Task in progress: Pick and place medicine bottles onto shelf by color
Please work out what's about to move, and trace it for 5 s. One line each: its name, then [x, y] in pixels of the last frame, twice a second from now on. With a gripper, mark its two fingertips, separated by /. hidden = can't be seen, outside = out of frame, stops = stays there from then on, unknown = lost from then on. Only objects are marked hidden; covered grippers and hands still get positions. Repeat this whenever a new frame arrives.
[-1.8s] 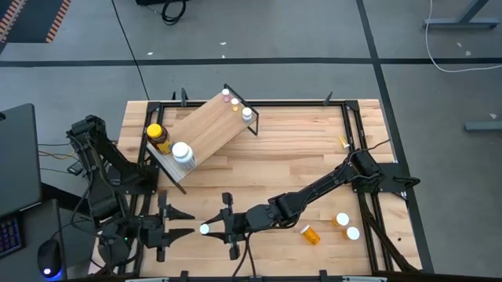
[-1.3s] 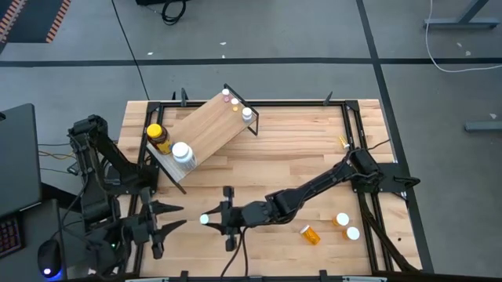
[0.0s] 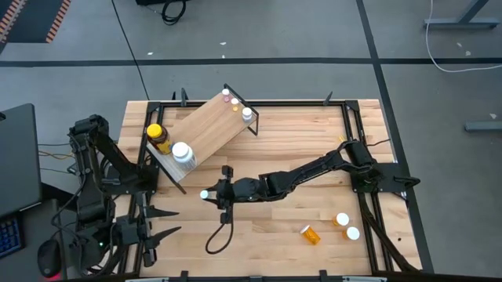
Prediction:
small teal bottle with white cap: [207, 195] [217, 189] [225, 178] [230, 165] [222, 154] [216, 146] [210, 145] [208, 147] [208, 147] stops
robot's left gripper: [179, 214]/[181, 227] [179, 214]/[181, 227] [179, 214]/[181, 227] [179, 214]/[181, 227] [179, 214]/[181, 227] [180, 203]/[184, 216] [186, 194]/[191, 206] stops
robot's right gripper: [203, 199]/[204, 191] [208, 195]/[209, 187] [231, 178]/[233, 171] [223, 167]/[225, 160] [216, 158]/[218, 151] [211, 148]/[213, 142] [205, 149]/[206, 143] [205, 151]/[206, 145] [205, 149]/[206, 143] [204, 148]/[206, 142] [203, 144]/[204, 138]

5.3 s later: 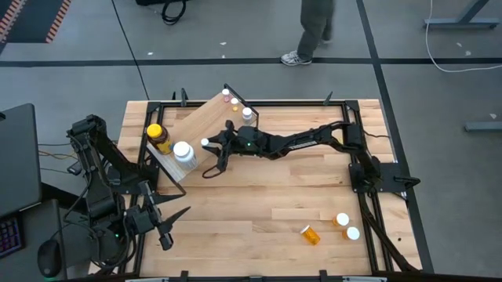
robot's right gripper: [202, 147]/[204, 140] [202, 148]/[203, 141] [202, 150]/[204, 144] [202, 150]/[204, 144] [202, 151]/[204, 143] [202, 152]/[204, 143] [203, 154]/[205, 142] [219, 167]/[221, 154] [257, 187]/[260, 175] [285, 205]/[291, 193] [300, 230]/[308, 219]

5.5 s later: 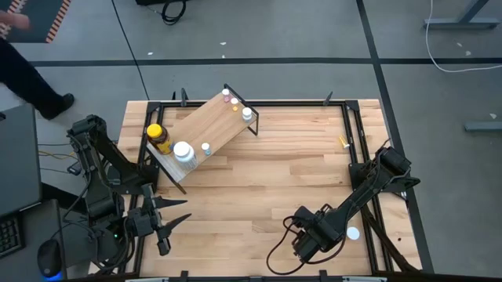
orange pill bottle with white cap: hidden hidden hidden hidden hidden hidden hidden hidden hidden [247, 187] [230, 161]
robot's right gripper: [306, 234]/[315, 223] [304, 238]/[313, 228] [306, 236]/[314, 226] [307, 236]/[315, 226] [307, 236]/[315, 226] [308, 236]/[314, 227] [301, 239]/[306, 229] [299, 236]/[304, 226] [276, 222]/[281, 212] [237, 189]/[242, 178] [222, 165]/[227, 154]

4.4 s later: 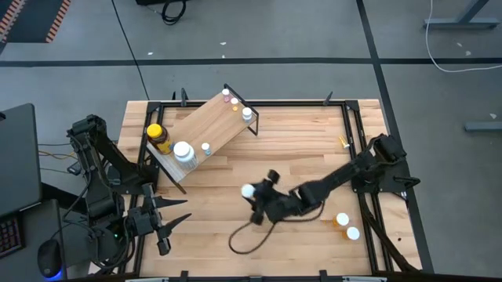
orange pill bottle with white cap: [251, 193] [231, 164] [226, 150] [226, 139] [227, 132] [221, 121] [213, 121] [212, 117] stops
medium white medicine bottle: [247, 115] [247, 115] [247, 115] [247, 115] [247, 115] hidden [246, 115] [240, 121] [234, 127] [230, 129] [230, 129]
robot's right gripper: [243, 195]/[248, 184] [223, 169]/[228, 158] [218, 153]/[223, 144] [217, 143]/[223, 134] [218, 134]/[224, 125] [213, 122]/[219, 113] [206, 122]/[213, 114] [202, 123]/[208, 115] [202, 116]/[209, 108] [204, 110]/[210, 103] [202, 116]/[209, 108]

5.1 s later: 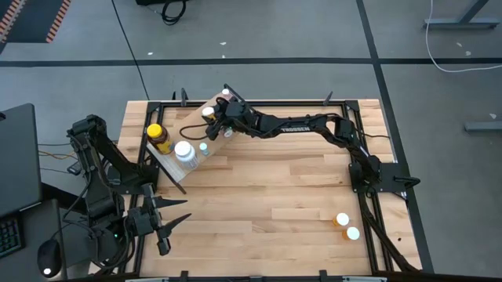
medium white medicine bottle: [230, 129] [232, 128] hidden hidden hidden hidden hidden hidden [224, 158] [224, 178] [225, 192]
robot's left gripper: [188, 201]/[191, 214] [188, 201]/[191, 214] [188, 201]/[191, 214] [188, 201]/[191, 214] [188, 201]/[191, 214] [188, 201]/[191, 214] [188, 201]/[191, 214] [188, 201]/[191, 214] [189, 200]/[192, 213] [201, 189]/[205, 201] [201, 188]/[206, 200]
robot's right gripper: [202, 117]/[209, 108] [202, 118]/[209, 109] [208, 120]/[216, 109] [235, 124]/[243, 114] [234, 123]/[242, 113] [236, 126]/[244, 116] [238, 128]/[243, 120] [240, 129]/[245, 121] [229, 144]/[233, 134] [226, 191]/[225, 177] [224, 203]/[223, 190]

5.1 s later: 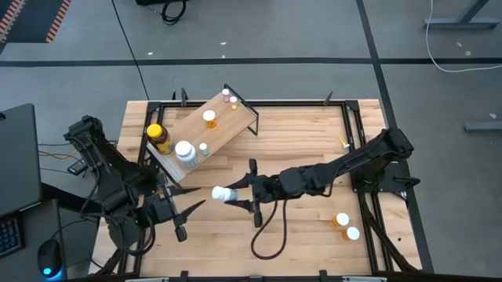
medium white medicine bottle: [225, 194] [229, 189] [232, 193] [233, 196] [235, 198] [235, 198] [235, 198] [236, 199] [238, 197] [238, 181] [237, 148]
robot's left gripper: [201, 188]/[206, 200] [207, 182]/[212, 193] [222, 185]/[227, 196] [224, 187]/[228, 199] [224, 187]/[228, 198] [224, 187]/[228, 199] [217, 191]/[222, 202] [226, 188]/[230, 199] [228, 188]/[232, 199] [215, 192]/[219, 204] [193, 194]/[199, 206]
robot's right gripper: [224, 202]/[224, 189] [229, 199]/[228, 187] [231, 202]/[230, 190] [232, 207]/[230, 195] [232, 208]/[231, 196] [232, 206]/[230, 195] [232, 207]/[230, 195] [232, 209]/[230, 197] [232, 210]/[231, 198] [228, 183]/[230, 171] [230, 130]/[235, 122]

